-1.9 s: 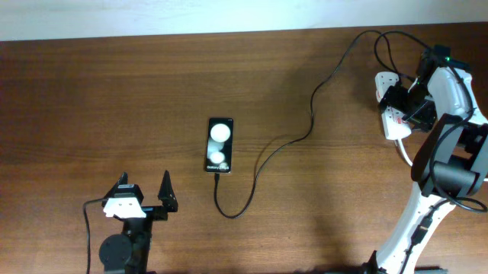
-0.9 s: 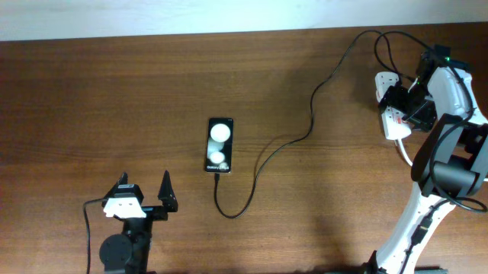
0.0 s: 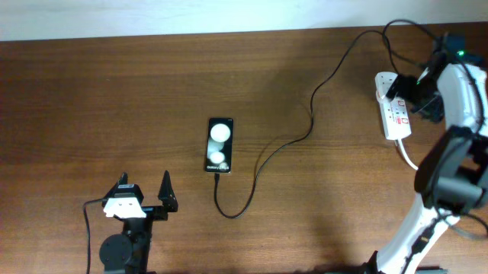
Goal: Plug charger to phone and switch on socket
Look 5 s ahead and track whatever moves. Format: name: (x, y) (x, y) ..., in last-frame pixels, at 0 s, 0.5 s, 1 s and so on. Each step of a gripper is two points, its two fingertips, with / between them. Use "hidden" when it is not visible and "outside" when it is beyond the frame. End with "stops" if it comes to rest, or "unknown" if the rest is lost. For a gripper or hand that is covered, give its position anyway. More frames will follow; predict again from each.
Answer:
robot's right gripper: (390, 100)/(422, 117) (446, 51)/outside (444, 54)/(486, 78) (411, 51)/(455, 70) (413, 50)/(457, 69) (384, 114)/(424, 131) (383, 132)/(423, 149) (346, 123)/(382, 126) (334, 156)/(368, 155) (332, 165)/(365, 165) (333, 172)/(367, 172)

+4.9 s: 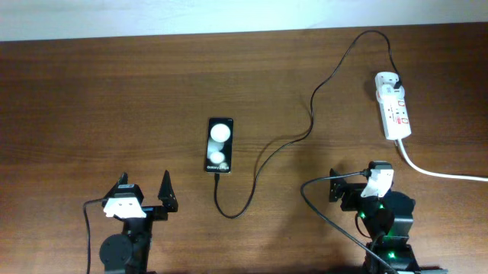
robot's right gripper: (333, 171)/(366, 171) (335, 173)/(369, 172) (330, 170)/(366, 163) (331, 169)/(368, 162) stops

